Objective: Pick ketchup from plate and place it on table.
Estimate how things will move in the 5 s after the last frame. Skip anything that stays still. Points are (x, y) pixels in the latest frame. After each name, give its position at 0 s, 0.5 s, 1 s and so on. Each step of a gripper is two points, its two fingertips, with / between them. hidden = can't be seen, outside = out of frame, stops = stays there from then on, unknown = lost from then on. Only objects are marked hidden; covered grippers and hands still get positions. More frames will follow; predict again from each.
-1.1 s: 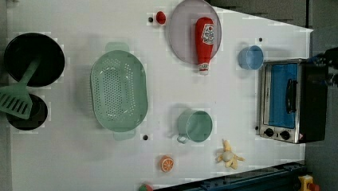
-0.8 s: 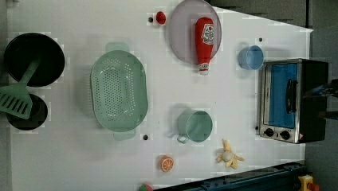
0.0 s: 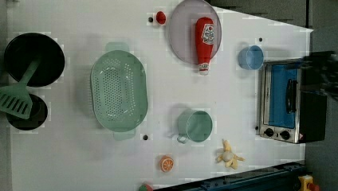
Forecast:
red ketchup bottle: (204, 44) (204, 44) (204, 44) (204, 44) (204, 44) (204, 43) (205, 42) (225, 38) (266, 32) (274, 44) (266, 65)
black robot gripper: (285, 67)/(305, 91) (242, 71)/(261, 83) (224, 59)/(242, 65) (211, 52)/(229, 57) (204, 46)/(221, 51) (199, 46)/(216, 50) (196, 46)/(213, 49) (214, 42)/(233, 46) (253, 36)/(274, 42) (260, 47)/(282, 54) (253, 67)/(274, 74)

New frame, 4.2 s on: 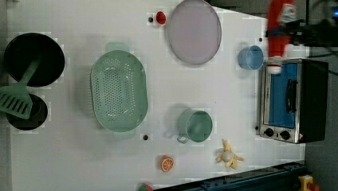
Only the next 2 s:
red ketchup bottle: (279, 30) (271, 51) (263, 72) (255, 93) (231, 104)
black robot gripper: (265, 34)/(288, 41) (258, 53)/(279, 60) (250, 73)/(271, 80) (243, 93)/(262, 99) (221, 103)/(238, 111)

